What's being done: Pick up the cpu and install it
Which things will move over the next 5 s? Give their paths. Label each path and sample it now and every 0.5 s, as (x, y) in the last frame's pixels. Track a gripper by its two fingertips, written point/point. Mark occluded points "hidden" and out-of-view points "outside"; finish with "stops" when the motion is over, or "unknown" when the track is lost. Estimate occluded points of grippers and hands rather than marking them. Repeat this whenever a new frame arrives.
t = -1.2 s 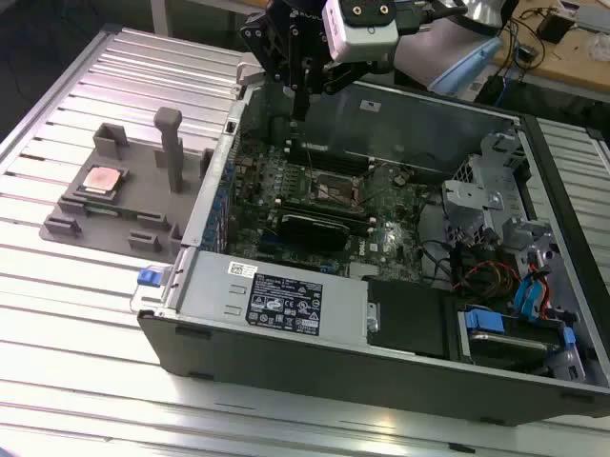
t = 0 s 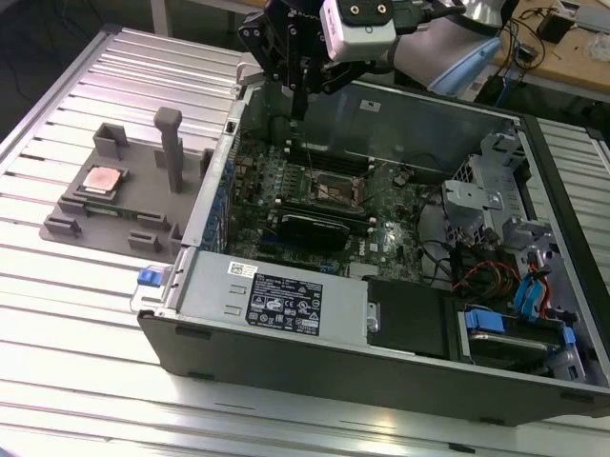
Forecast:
black two-finger gripper: (295, 117)/(301, 118) (288, 115)/(294, 116) (281, 112)/(288, 113) (274, 110)/(281, 111) (267, 107)/(274, 108) (256, 104)/(262, 105) (243, 101)/(250, 102) (230, 97)/(236, 98) (215, 93)/(222, 94) (201, 90)/(208, 91) (186, 89)/(193, 90)

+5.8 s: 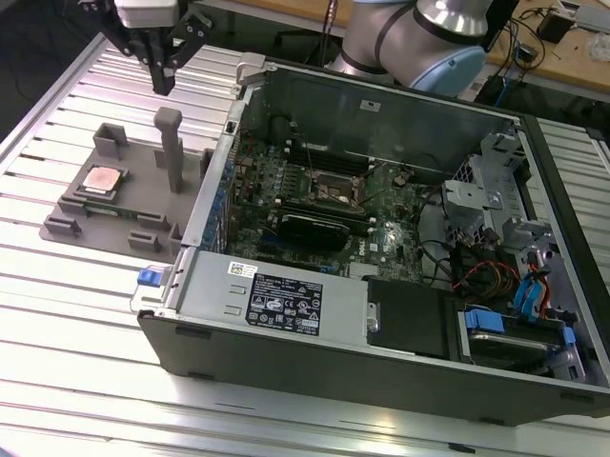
black two-finger gripper: (159, 93)/(166, 94) (144, 96)/(150, 97) (128, 99)/(135, 100) (114, 103)/(120, 104) (100, 107)/(106, 108) (86, 111)/(92, 112) (84, 115)/(90, 116) (81, 118)/(88, 119) (79, 122)/(86, 123) stops

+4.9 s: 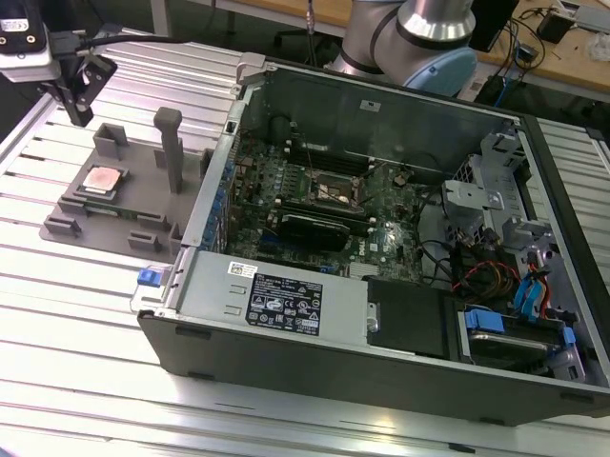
black two-finger gripper: (76, 124)/(83, 125) (76, 129)/(82, 130) (76, 136)/(83, 137) (80, 147)/(87, 148) (85, 157)/(91, 158) (90, 167)/(96, 168) (93, 173)/(99, 174) (95, 177)/(101, 178) (95, 179)/(104, 180) (87, 177)/(111, 181) (81, 176)/(118, 183)

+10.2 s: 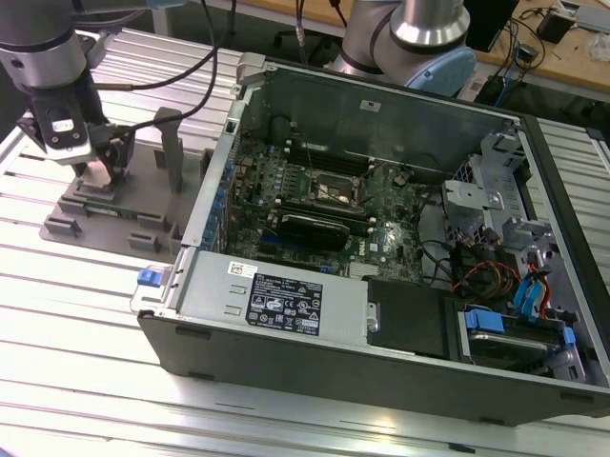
square silver CPU chip: (98, 174) (94, 167) (91, 159) (86, 148) (80, 133) (74, 118) (68, 102) (62, 90) (57, 81) (52, 71) (45, 52)
black two-finger gripper: (81, 175)/(112, 182) (77, 167)/(110, 174) (74, 159)/(107, 166) (69, 148)/(104, 155) (62, 133)/(98, 140) (56, 118)/(93, 125) (50, 102)/(88, 110) (44, 90)/(83, 97) (38, 81)/(80, 88) (32, 71)/(76, 79) (24, 52)/(69, 59)

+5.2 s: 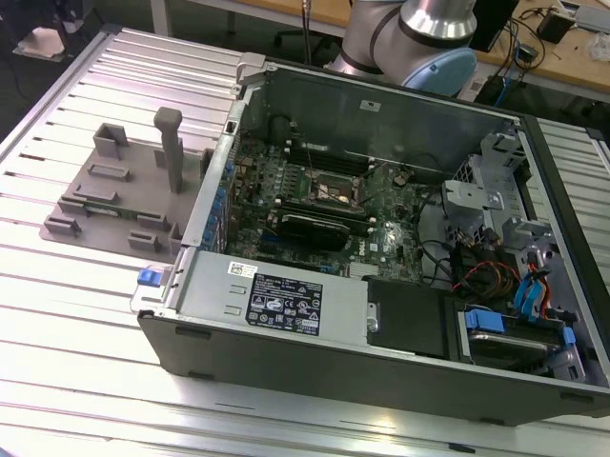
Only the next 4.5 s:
square silver CPU chip: (42, 44) (39, 37) (47, 34) (62, 37) (70, 38) (78, 40) (90, 42) (104, 45) (116, 47) (126, 49)
black two-finger gripper: (20, 44)/(67, 51) (17, 36)/(64, 44) (25, 33)/(73, 42) (39, 36)/(87, 45) (47, 38)/(95, 47) (55, 40)/(103, 49) (67, 42)/(115, 51) (81, 45)/(130, 53) (93, 47)/(142, 56) (102, 49)/(152, 59)

